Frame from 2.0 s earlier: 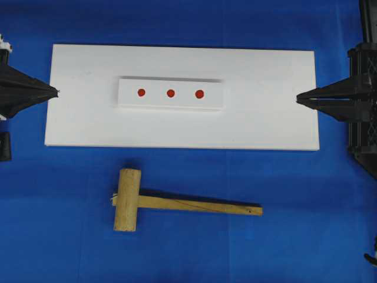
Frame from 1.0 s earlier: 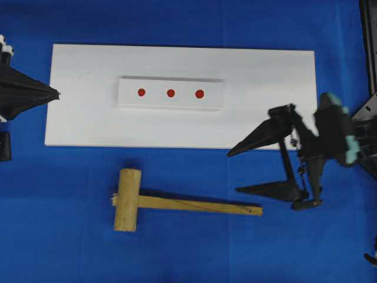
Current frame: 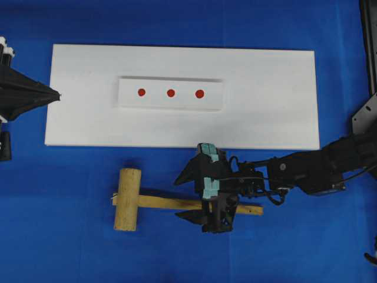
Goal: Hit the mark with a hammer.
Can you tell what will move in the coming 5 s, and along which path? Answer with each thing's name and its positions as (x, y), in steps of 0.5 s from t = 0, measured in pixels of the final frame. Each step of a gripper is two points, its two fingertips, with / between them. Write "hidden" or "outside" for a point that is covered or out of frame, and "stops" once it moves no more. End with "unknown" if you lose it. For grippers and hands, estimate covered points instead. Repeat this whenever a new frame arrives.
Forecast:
wooden mallet: (187, 202) (187, 202) (187, 202) (195, 202) (210, 188) (210, 157) (203, 128) (196, 98) (191, 88) stops
left gripper: (61, 94)/(61, 99) (61, 95)/(61, 100) (61, 95)/(61, 100) (61, 94)/(61, 99) (60, 95)/(60, 100) (58, 95)/(58, 100) (58, 95)/(58, 100) (58, 95)/(58, 100) (58, 96)/(58, 100) (61, 85)/(57, 105) (65, 76)/(60, 109)
right gripper: (174, 184)/(175, 214) (167, 190)/(167, 220) (161, 195)/(161, 211) (164, 197)/(165, 210) (171, 185)/(174, 200) (171, 151)/(172, 167) (166, 122)/(169, 138) (161, 93)/(167, 108) (157, 83)/(163, 98) stops

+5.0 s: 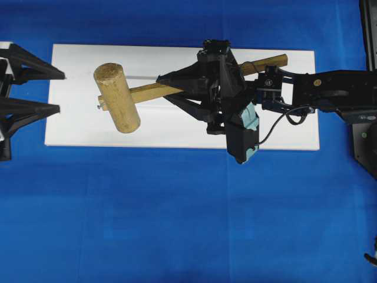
wooden mallet: (190, 87) (190, 87) (191, 88) (193, 84) (194, 86) (194, 87) (195, 95) (194, 103) (194, 102) (194, 101) (203, 99)
left gripper: (65, 75)/(60, 109) (99, 71)/(100, 104) (137, 72)/(140, 101) (139, 78)/(141, 97) (138, 78)/(141, 98) (137, 78)/(140, 99) (137, 83)/(138, 108) (137, 89)/(137, 116) (137, 88)/(137, 115) (137, 87)/(136, 114) (128, 83)/(127, 115)
right gripper: (156, 81)/(163, 97) (156, 81)/(163, 97) (157, 82)/(163, 98) (158, 78)/(165, 94) (164, 78)/(169, 101) (169, 78)/(174, 108) (177, 77)/(180, 113) (177, 83)/(178, 118) (173, 91)/(173, 116) (170, 96)/(169, 107) (181, 93)/(179, 105)

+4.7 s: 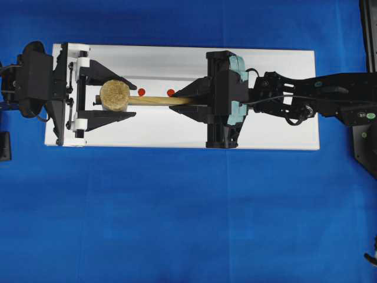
wooden mallet: (194, 101) (209, 97) (219, 89) (220, 81) (210, 81) (204, 88) (212, 86) (237, 77) (235, 86) (242, 92) (275, 85)
left gripper: (137, 87)/(136, 114) (122, 80)/(121, 117) (108, 78)/(107, 117) (99, 78)/(98, 117) stops
right gripper: (170, 96)/(169, 107) (189, 91)/(187, 102) (201, 83)/(197, 94) (203, 74)/(199, 86) (194, 75)/(189, 85) (188, 81)/(184, 91) (196, 79)/(192, 89) (223, 71)/(218, 82) (222, 80)/(217, 91) (229, 86)/(224, 96) (260, 79)/(254, 91)

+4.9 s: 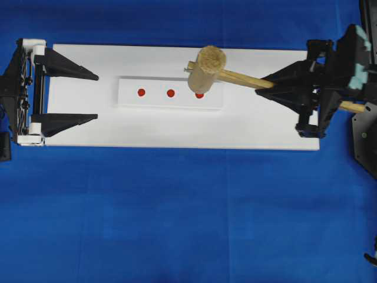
wooden mallet: (276, 85) (273, 87) (269, 90) (263, 93) (235, 101) (209, 108) (204, 107) (204, 108) (204, 109) (204, 109) (201, 111)
left gripper: (99, 78)/(98, 116) (99, 78)/(98, 116) (99, 78)/(98, 116) (99, 78)/(98, 116) (99, 78)/(99, 116) (100, 79)/(99, 116) (108, 78)/(108, 115) (127, 79)/(127, 115) (142, 87)/(141, 115) (147, 90)/(147, 115) (144, 90)/(145, 114)
right gripper: (260, 79)/(255, 91) (257, 81)/(252, 93) (253, 84)/(248, 95) (247, 87)/(242, 98) (219, 96)/(215, 107) (191, 103)/(188, 114) (185, 102)/(182, 113) (185, 102)/(182, 114) (185, 103)/(182, 115) (185, 104)/(182, 115) (191, 95)/(188, 121)

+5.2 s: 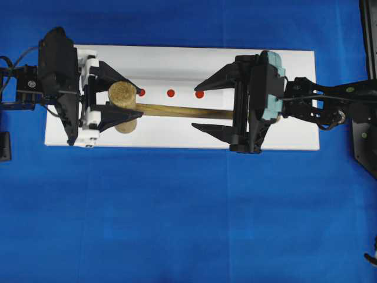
wooden mallet: (199, 112) (198, 101) (197, 110) (196, 118) (197, 119) (213, 117) (227, 122) (224, 155) (211, 180) (198, 190) (185, 199)
left gripper: (142, 91)/(144, 113) (141, 100)/(140, 105) (141, 106)/(140, 111) (140, 112)/(139, 117) (141, 114)/(139, 119) (120, 104)/(122, 117) (96, 91)/(99, 115) (90, 80)/(91, 113) (88, 75)/(89, 111) (85, 75)/(86, 111) (82, 75)/(83, 111)
right gripper: (194, 89)/(191, 124) (191, 90)/(190, 125) (183, 100)/(184, 125) (174, 110)/(177, 126) (174, 112)/(177, 125) (191, 111)/(193, 124) (206, 115)/(206, 128) (207, 148)/(206, 162) (198, 173)/(196, 187) (185, 183)/(184, 196) (173, 192)/(171, 205)

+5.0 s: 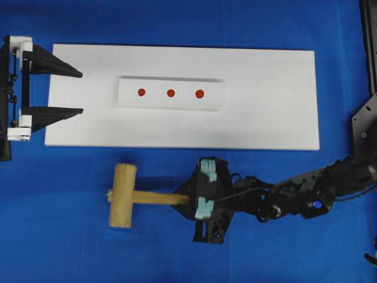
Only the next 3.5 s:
left gripper: (82, 75)/(83, 111) (81, 75)/(82, 111) (80, 74)/(80, 110) (78, 74)/(79, 110) (77, 73)/(77, 110) (70, 77)/(71, 113) (64, 81)/(64, 115) (58, 84)/(58, 118)
right gripper: (173, 192)/(171, 205) (175, 189)/(174, 208) (178, 185)/(177, 211) (181, 182)/(181, 214) (208, 129)/(210, 166) (238, 114)/(238, 149) (268, 101)/(267, 134) (293, 90)/(292, 121)

